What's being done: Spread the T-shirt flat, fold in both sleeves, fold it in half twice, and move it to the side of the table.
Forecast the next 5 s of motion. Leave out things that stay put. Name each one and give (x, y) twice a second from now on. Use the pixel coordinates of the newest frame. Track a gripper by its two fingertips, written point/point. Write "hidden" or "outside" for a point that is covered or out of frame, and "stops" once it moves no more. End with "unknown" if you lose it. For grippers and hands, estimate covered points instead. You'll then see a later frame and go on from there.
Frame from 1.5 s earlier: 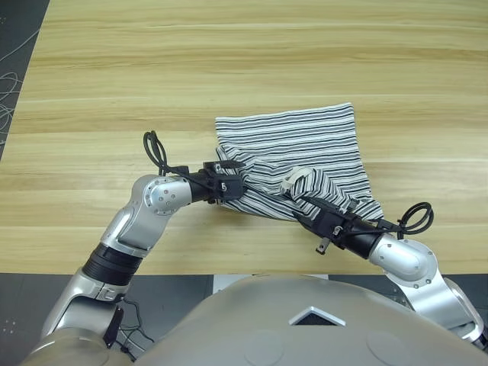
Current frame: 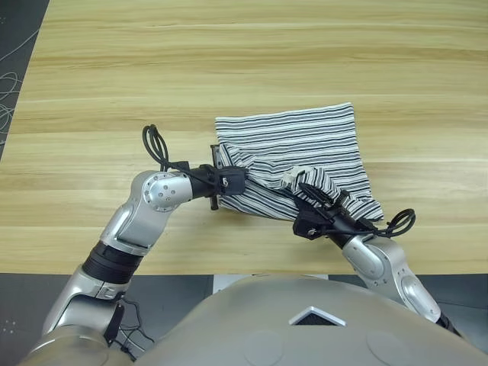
black and white striped T-shirt: (296, 164) (297, 149) (298, 133) (300, 107) (303, 64) (303, 64) (302, 75) (300, 146) (298, 166) stops
left gripper: (249, 173)/(249, 179) (238, 140)/(238, 145) (227, 107)/(227, 112) (217, 66)/(218, 69) (209, 11)/(211, 12) (212, 11)/(213, 13) (217, 24)/(218, 28) (223, 194)/(224, 197) (214, 223)/(215, 228) (226, 223)/(228, 246) (239, 188)/(240, 209)
right gripper: (299, 184)/(291, 195) (331, 149)/(326, 157) (364, 113)/(361, 119) (391, 69)/(389, 73) (410, 12)/(408, 15) (412, 17)/(409, 21) (409, 39)/(406, 43) (393, 169)/(390, 174) (379, 216)/(377, 221) (380, 222)/(382, 246) (377, 155)/(372, 177)

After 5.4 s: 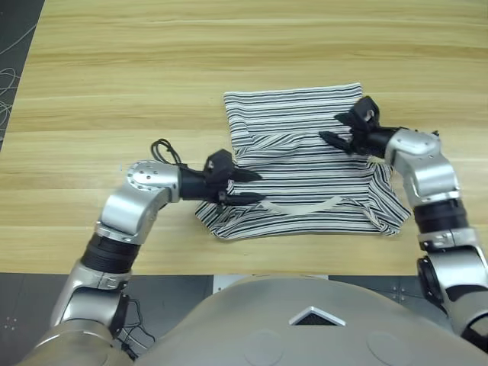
black and white striped T-shirt: (299, 167) (299, 166) (303, 163) (306, 161) (306, 161) (306, 160) (309, 155) (312, 150) (313, 151) (314, 159) (314, 159)
left gripper: (262, 178)/(266, 197) (285, 202)/(287, 221) (298, 222)/(299, 241) (297, 210)/(299, 230) (292, 180)/(296, 199) (288, 153)/(293, 172) (287, 142)/(292, 161) (286, 131)/(292, 149) stops
right gripper: (334, 117)/(319, 133) (330, 103)/(312, 117) (332, 88)/(314, 100) (335, 95)/(320, 109) (334, 117)/(324, 136) (334, 135)/(327, 159) (334, 142)/(328, 166) (334, 148)/(329, 173) (335, 184)/(339, 207) (336, 236)/(344, 260) (346, 243)/(355, 268)

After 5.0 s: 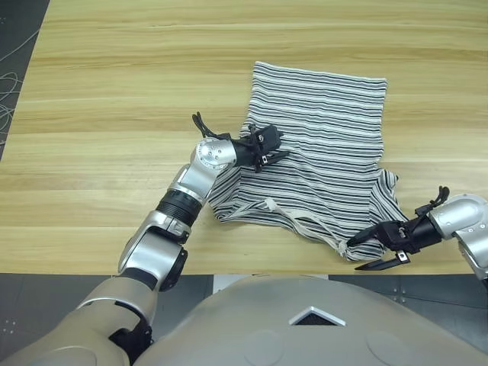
black and white striped T-shirt: (314, 159) (309, 153) (307, 137) (306, 141) (307, 146) (314, 153) (315, 153) (315, 154) (308, 156) (301, 158) (298, 159)
left gripper: (284, 133)/(291, 153) (281, 129)/(288, 149) (267, 112)/(274, 127) (273, 118)/(281, 134) (279, 120)/(287, 138) (284, 107)/(293, 127) (284, 153)/(288, 172) (247, 183)/(254, 201) (239, 176)/(248, 194) (231, 170)/(241, 188) (199, 164)/(213, 175)
right gripper: (346, 243)/(355, 268) (361, 223)/(368, 247) (380, 201)/(380, 226) (370, 167)/(365, 190) (364, 141)/(355, 162) (374, 149)/(365, 170) (346, 104)/(333, 128) (368, 56)/(348, 75) (379, 54)/(357, 71) (390, 52)/(365, 67) (398, 55)/(373, 67)

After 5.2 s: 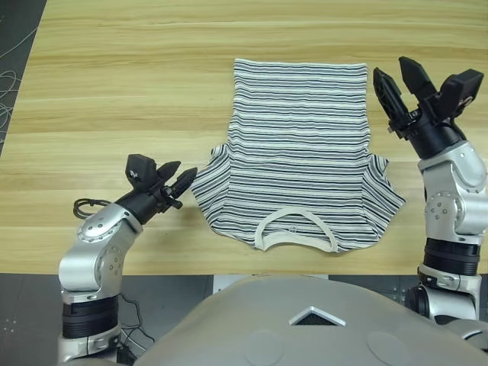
black and white striped T-shirt: (298, 159) (298, 159) (298, 159) (296, 159) (285, 161) (288, 161) (293, 160) stops
left gripper: (181, 162)/(197, 168) (191, 184)/(195, 185) (196, 182)/(199, 184) (198, 179)/(200, 181) (183, 175)/(185, 178) (206, 178)/(208, 180) (228, 188)/(230, 191) (227, 177)/(232, 180) (225, 167)/(233, 170) (211, 164)/(222, 166) (205, 170)/(216, 170)
right gripper: (400, 56)/(375, 68) (406, 52)/(380, 63) (404, 51)/(378, 62) (402, 50)/(376, 62) (401, 50)/(375, 62) (400, 50)/(374, 62) (400, 50)/(374, 62) (407, 80)/(383, 90) (414, 111)/(392, 119) (393, 198)/(381, 199) (386, 213)/(381, 213)

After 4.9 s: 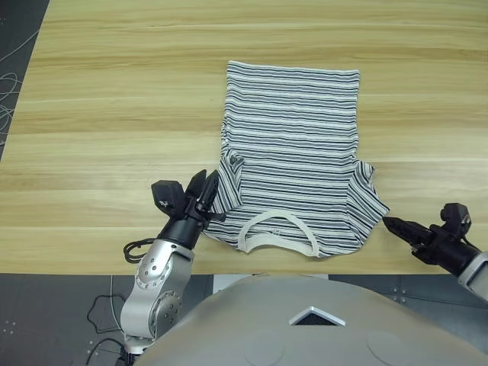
black and white striped T-shirt: (293, 161) (293, 161) (293, 161) (293, 161) (293, 161) (298, 159) (305, 157) (304, 157) stops
left gripper: (206, 169)/(217, 170) (201, 171)/(213, 171) (200, 172)/(211, 173) (199, 173)/(210, 173) (196, 174)/(207, 174) (193, 175)/(205, 175) (193, 175)/(205, 175) (194, 175)/(206, 175) stops
right gripper: (387, 217)/(383, 218) (379, 194)/(374, 195) (377, 201)/(372, 202) (376, 209)/(372, 210) (371, 208)/(368, 209) (379, 193)/(377, 195) (390, 177)/(388, 180) (373, 179)/(370, 181) (360, 182)/(356, 184) (354, 183)/(346, 187) (349, 184)/(340, 189)

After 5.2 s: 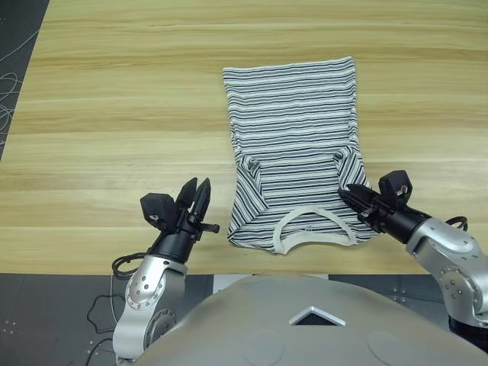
black and white striped T-shirt: (300, 156) (300, 156) (300, 156) (300, 156) (300, 156) (300, 156) (300, 156) (300, 163) (299, 160) (298, 149) (300, 131)
left gripper: (197, 178)/(209, 178) (195, 160)/(208, 166) (220, 205)/(227, 198) (235, 214)/(240, 207) (248, 215)/(251, 210) (258, 214)/(261, 211) (261, 207)/(264, 205) (256, 214)/(259, 212) (247, 197)/(250, 195) (243, 163)/(245, 160) (245, 123)/(247, 120)
right gripper: (347, 185)/(339, 191) (410, 115)/(394, 133) (402, 197)/(394, 187) (385, 209)/(380, 197) (367, 203)/(362, 196) (351, 199)/(348, 196) (351, 199)/(348, 197) (349, 210)/(347, 208) (346, 205)/(343, 203) (344, 182)/(341, 180) (351, 143)/(348, 140)

